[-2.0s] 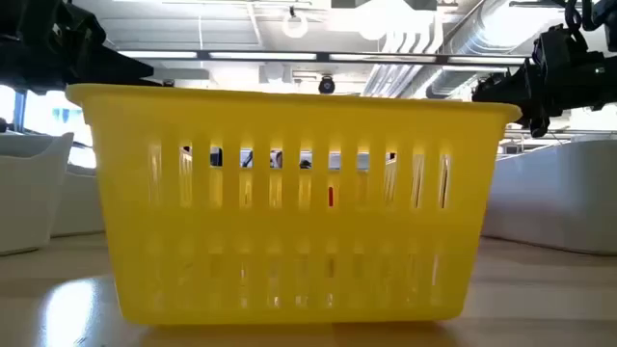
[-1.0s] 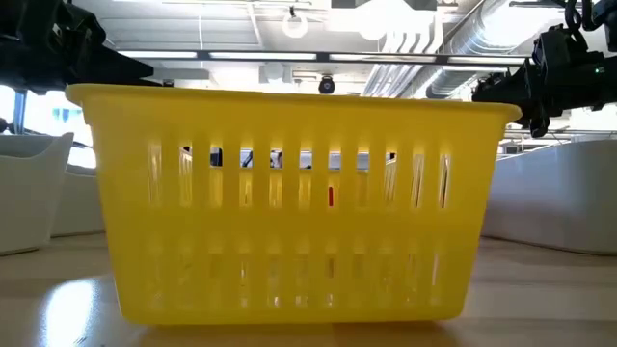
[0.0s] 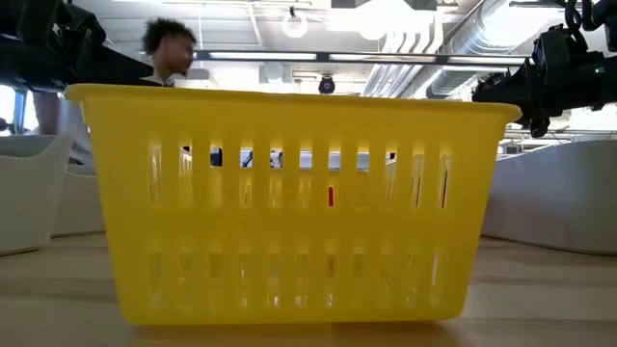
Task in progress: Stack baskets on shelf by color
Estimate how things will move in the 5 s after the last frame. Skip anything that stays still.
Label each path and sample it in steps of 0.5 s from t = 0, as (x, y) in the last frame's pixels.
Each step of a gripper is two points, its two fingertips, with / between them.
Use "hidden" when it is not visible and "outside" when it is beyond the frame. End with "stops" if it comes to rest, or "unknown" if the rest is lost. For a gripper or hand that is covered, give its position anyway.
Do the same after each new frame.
small red slotted basket: (371, 218) (371, 218) (371, 218) (371, 218) (371, 218) (371, 218) (371, 218) (371, 218) (371, 218) (371, 218) (370, 184)
robot's left gripper: (163, 89)/(156, 76) (163, 89)/(156, 76) (164, 92)/(159, 76) (165, 95)/(164, 76) (165, 95)/(164, 76) (164, 92)/(161, 72) (162, 70)/(156, 49) (161, 73)/(156, 53) (161, 76)/(156, 56) stops
robot's right gripper: (472, 101)/(472, 110) (472, 101)/(472, 110) (472, 100)/(472, 110) (472, 68)/(472, 82) (471, 17)/(470, 32) (426, 18)/(428, 32) (398, 36)/(397, 49) (378, 98)/(376, 108) (382, 178)/(378, 182) (387, 209)/(387, 210) (383, 161)/(383, 161)

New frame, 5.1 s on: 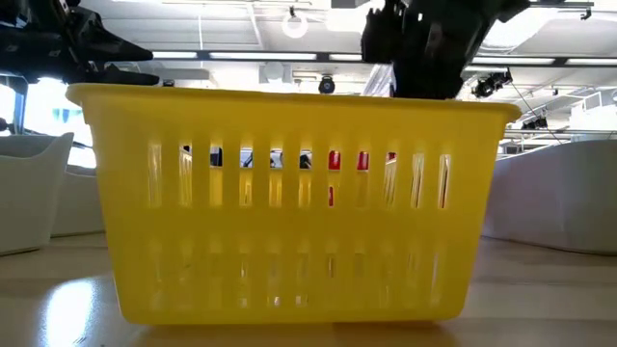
small red slotted basket: (370, 175) (370, 70) (367, 112) (363, 154) (361, 188) (360, 187) (359, 182) (360, 188) stops
robot's left gripper: (161, 81)/(155, 61) (161, 81)/(155, 63) (161, 84)/(158, 65) (161, 85)/(158, 66) (160, 91)/(158, 72) (160, 91)/(158, 72) (160, 93)/(157, 74) (160, 93)/(157, 74) (154, 86)/(151, 67) (145, 52)/(137, 32) (92, 63)/(74, 42)
robot's right gripper: (380, 141)/(380, 141) (371, 67)/(371, 67) (370, 99)/(370, 99) (371, 156)/(371, 156) (374, 184)/(374, 184) (376, 183)/(376, 183) (371, 175)/(370, 175) (371, 171)/(370, 168) (367, 142)/(368, 140) (354, 104)/(358, 104) (343, 75)/(348, 78)

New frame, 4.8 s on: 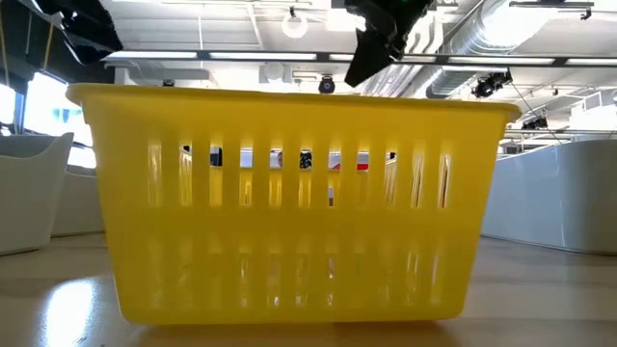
white plastic basket with handles: (77, 200) (77, 200) (77, 200) (77, 200) (77, 200) (77, 200) (75, 194) (66, 166) (76, 107) (121, 52) (187, 54)
robot's left gripper: (120, 53)/(109, 32) (35, 83)/(3, 62) outside outside outside outside outside outside outside (64, 30)/(64, 30) (161, 28)/(161, 28)

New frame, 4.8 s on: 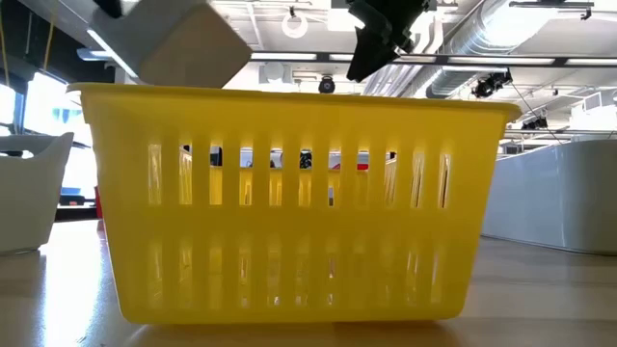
white plastic basket with handles: (171, 40) (212, 74) (236, 119) (235, 167) (233, 184) stops
robot's left gripper: (125, 22)/(125, 22) (198, 48)/(198, 48) (213, 102)/(213, 102) (214, 137)/(214, 137) (213, 153)/(213, 153) (210, 155)/(210, 155) (220, 142)/(217, 143) (230, 101)/(227, 100) (219, 42)/(215, 36) (201, 24)/(194, 15) (200, 24)/(194, 15)
robot's right gripper: (349, 79)/(355, 80) (355, 79)/(363, 78) (368, 88)/(378, 85) (375, 93)/(385, 91) (378, 81)/(387, 80) (378, 65)/(387, 63) (376, 68)/(384, 68) (355, 47)/(361, 56) outside outside outside

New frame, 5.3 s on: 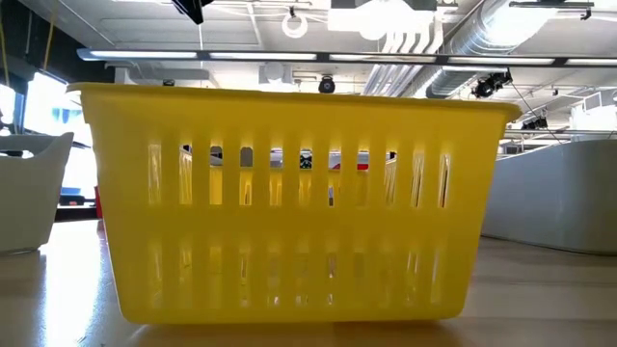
small yellow slotted basket: hidden hidden hidden hidden hidden hidden (306, 50) (305, 91) (308, 146) (316, 169) (319, 172)
robot's left gripper: (200, 24)/(193, 15) (200, 24)/(194, 14) (199, 24)/(194, 14) (201, 27)/(196, 18) (201, 27)/(196, 18) (201, 27)/(196, 18) (204, 34)/(200, 29) stops
robot's right gripper: outside outside outside outside outside outside (327, 23)/(327, 23) (312, 89)/(312, 89) (316, 131)/(316, 131) (325, 139)/(325, 139) (333, 141)/(333, 141)

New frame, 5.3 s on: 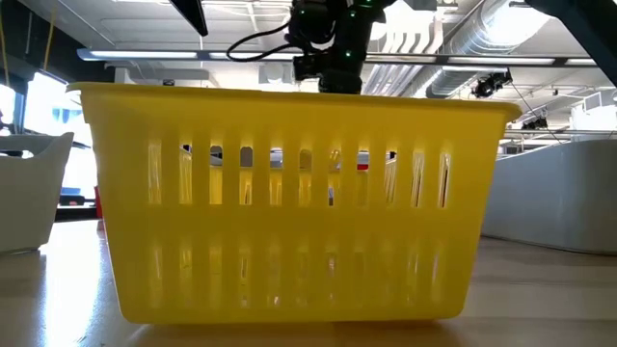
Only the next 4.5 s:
small yellow slotted basket: (318, 171) (317, 174) (316, 178) (316, 186) stops
robot's left gripper: (205, 35)/(202, 32) (205, 36)/(202, 32) (205, 36)/(203, 33) (205, 36)/(203, 33) (205, 36)/(203, 33) (203, 33)/(200, 29) (203, 32)/(199, 28) (203, 31)/(200, 26) (201, 30)/(201, 19) (203, 28)/(203, 15)
robot's right gripper: (326, 139)/(326, 139) (320, 153)/(320, 153) (321, 170)/(321, 170) (317, 169)/(318, 168) (318, 146)/(320, 147) (336, 122)/(339, 122) (397, 105)/(399, 104) (494, 90)/(501, 92) (565, 125)/(575, 127) outside

